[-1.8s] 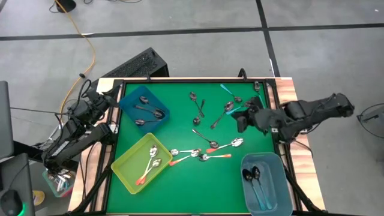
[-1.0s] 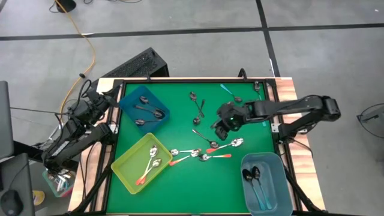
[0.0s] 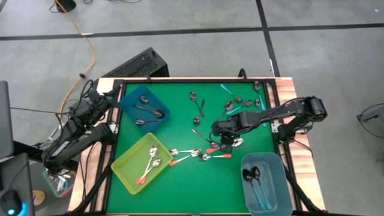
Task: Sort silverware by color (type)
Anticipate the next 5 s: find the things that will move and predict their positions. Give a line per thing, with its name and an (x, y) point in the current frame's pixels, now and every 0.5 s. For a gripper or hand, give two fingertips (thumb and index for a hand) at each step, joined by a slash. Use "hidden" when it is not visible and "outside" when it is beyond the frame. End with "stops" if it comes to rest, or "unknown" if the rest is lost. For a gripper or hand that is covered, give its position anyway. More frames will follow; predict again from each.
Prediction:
silver spoon with orange handle: (226, 145) (226, 145) (226, 145) (226, 145) (226, 145) (226, 144) (226, 140) (226, 135) (214, 126) (193, 113) (163, 115)
dark metal spoon: (206, 139) (206, 139) (206, 139) (206, 139) (206, 139) (207, 139) (207, 135) (208, 132) stops
robot's right gripper: (222, 142)/(224, 136) (223, 146)/(223, 138) (226, 145)/(225, 138) (225, 146)/(225, 139) (225, 149)/(224, 141) (225, 150)/(224, 143) (226, 146)/(226, 145) (226, 139)/(226, 139) (211, 127)/(212, 127) (190, 110)/(190, 109) (155, 110)/(155, 109)

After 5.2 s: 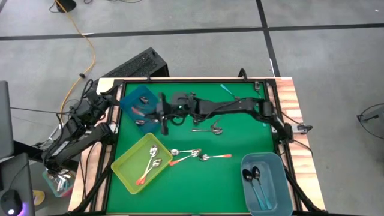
silver spoon with orange handle: (151, 118) (139, 149) (148, 157) (146, 160) (147, 161) (148, 162) (149, 163) stops
robot's left gripper: (117, 86)/(117, 86) (119, 87)/(119, 87) (123, 89)/(123, 89) stops
robot's right gripper: (144, 117)/(144, 117) (132, 148)/(132, 148) (145, 158)/(145, 158) (145, 160)/(145, 160) (147, 161)/(147, 161) (149, 163)/(149, 163) (149, 163)/(149, 162) (151, 164)/(150, 162) (149, 152)/(148, 149) (178, 129)/(178, 126) (209, 147)/(209, 145)

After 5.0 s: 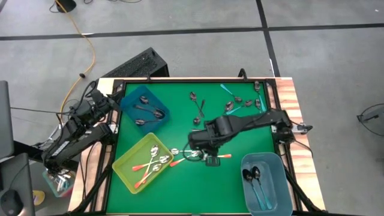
robot's left gripper: (124, 91)/(124, 91) (124, 90)/(124, 90) (119, 89)/(119, 89) (114, 87)/(114, 87) (117, 88)/(117, 88) (122, 91)/(122, 91) (122, 93)/(123, 93) (122, 93)/(123, 93) (123, 94)/(123, 94) (126, 96)/(126, 96) (125, 95)/(125, 95)
robot's right gripper: (209, 147)/(209, 145) (214, 148)/(215, 146) (228, 121)/(230, 118) (226, 101)/(233, 99) (207, 94)/(212, 93) (219, 69)/(224, 67) (222, 75)/(227, 72) (220, 89)/(226, 85) (228, 90)/(232, 86) (249, 87)/(249, 87) (254, 99)/(255, 98)

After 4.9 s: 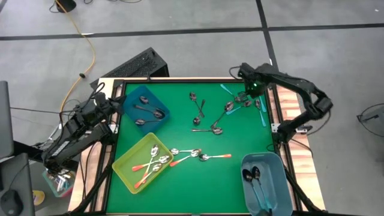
long dark metal spoon: (223, 113) (223, 113) (223, 113) (223, 113) (223, 113) (223, 113) (223, 113) (223, 113) (223, 113) (220, 117) (216, 120)
gray-blue plastic bin: (266, 185) (266, 185) (266, 185) (266, 185) (266, 185) (266, 185) (266, 185) (266, 185) (267, 184) (259, 188) (250, 191)
large spoon with teal handle: (253, 187) (253, 187) (253, 187) (253, 187) (253, 187) (253, 187) (253, 187) (253, 187) (254, 188) (245, 192) (236, 196)
large spoon with teal handle: (261, 185) (261, 185) (261, 185) (261, 185) (261, 185) (261, 185) (261, 185) (261, 185) (262, 185) (253, 189) (244, 192)
robot's left gripper: (126, 96)/(126, 96) (129, 97)/(129, 97) (150, 92)/(150, 92) (155, 92)/(155, 92) (156, 94)/(156, 94) stops
robot's right gripper: (255, 97)/(255, 97) (249, 103)/(255, 102) (255, 97)/(255, 97) (256, 101)/(256, 101) (237, 103)/(237, 103) (225, 85)/(225, 85) (238, 83)/(238, 83) (234, 93)/(234, 93) (238, 98)/(238, 98) (233, 105)/(233, 105) (217, 101)/(217, 101)

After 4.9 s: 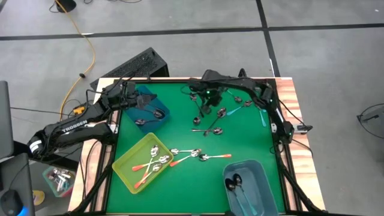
gray-blue plastic bin: (250, 191) (250, 191) (250, 191) (250, 191) (249, 191) (250, 194) (247, 198) (236, 198) (225, 198) (221, 195) (219, 192)
human hand: outside outside outside outside outside (230, 208)/(241, 203) (226, 210)/(237, 205) (214, 206)/(226, 201) (202, 202)/(216, 198) outside outside
robot's right gripper: (219, 105)/(219, 105) (239, 79)/(239, 79) (258, 91)/(258, 91) (257, 92)/(257, 92) (240, 75)/(240, 75) (247, 80)/(247, 80) (240, 67)/(240, 67) (210, 67)/(210, 67) (180, 58)/(180, 58) (242, 51)/(242, 51) (256, 82)/(256, 82)

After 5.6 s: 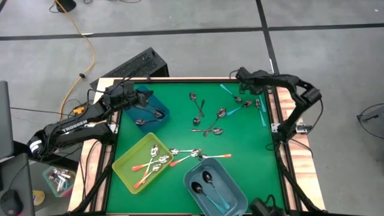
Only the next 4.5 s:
spoon with teal handle: (232, 94) (232, 94) (232, 94) (232, 94) (231, 94) (228, 96) (224, 98) (224, 98) (220, 97) (219, 96)
spoon with teal handle: (240, 107) (240, 107) (240, 107) (240, 107) (239, 108) (238, 108) (238, 108) (231, 112) (224, 116) (223, 116)
spoon with teal handle: (260, 96) (260, 96) (260, 96) (260, 96) (250, 99) (240, 101) (236, 101) (235, 101) (232, 100) (232, 100)
spoon with teal handle: (260, 112) (260, 112) (260, 112) (260, 112) (259, 112) (257, 113) (257, 113) (254, 114) stops
robot's right gripper: (258, 92)/(258, 92) (259, 94)/(259, 94) (260, 95)/(260, 95) (261, 90)/(261, 90) (258, 95)/(258, 94) (240, 91)/(240, 91) (256, 97)/(256, 97) (244, 104)/(244, 104) (228, 98)/(228, 98) (240, 91)/(240, 91)

